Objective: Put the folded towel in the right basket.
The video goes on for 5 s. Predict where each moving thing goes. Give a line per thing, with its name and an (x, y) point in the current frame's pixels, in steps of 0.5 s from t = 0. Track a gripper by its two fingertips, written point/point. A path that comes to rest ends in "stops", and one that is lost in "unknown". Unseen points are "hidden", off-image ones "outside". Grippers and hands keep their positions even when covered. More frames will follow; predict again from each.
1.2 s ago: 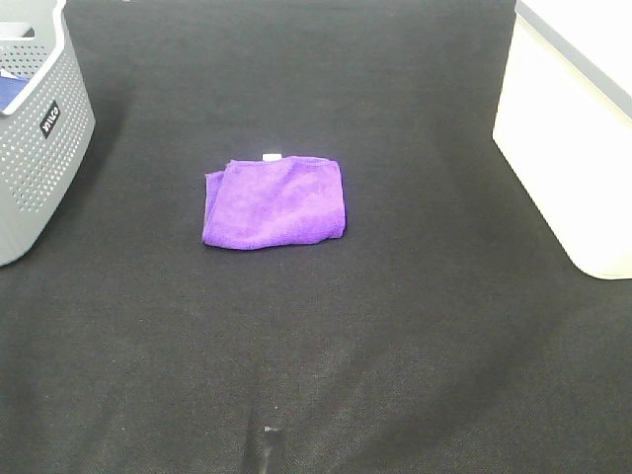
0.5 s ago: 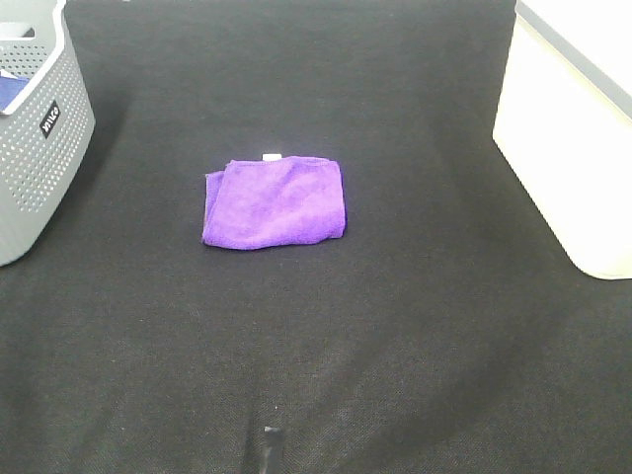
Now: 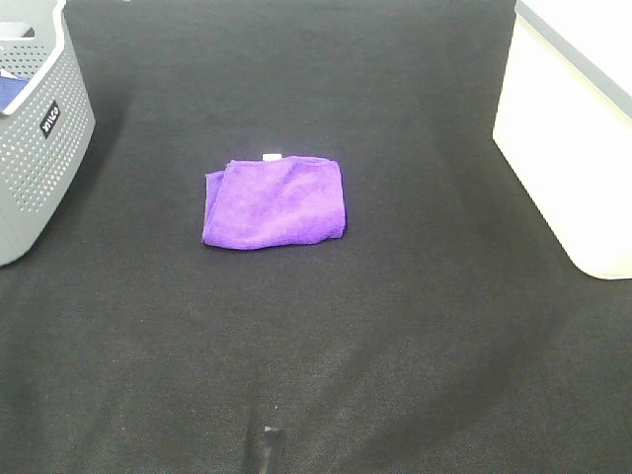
black robot gripper: outside outside outside outside outside outside outside (364, 77)/(452, 105) (328, 127)/(399, 150) (320, 170)/(380, 186) (287, 185)/(344, 194)

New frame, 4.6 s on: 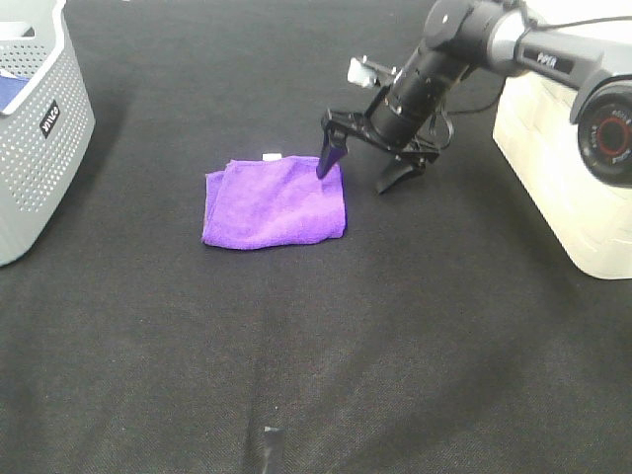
folded purple towel: (275, 202) (269, 206) (261, 209) (276, 130) hidden (622, 35) hidden hidden hidden hidden hidden
black robot gripper: (320, 178)/(378, 193) (279, 187)/(336, 195) (246, 197)/(295, 198) (272, 123)/(290, 121) outside outside outside outside outside outside outside

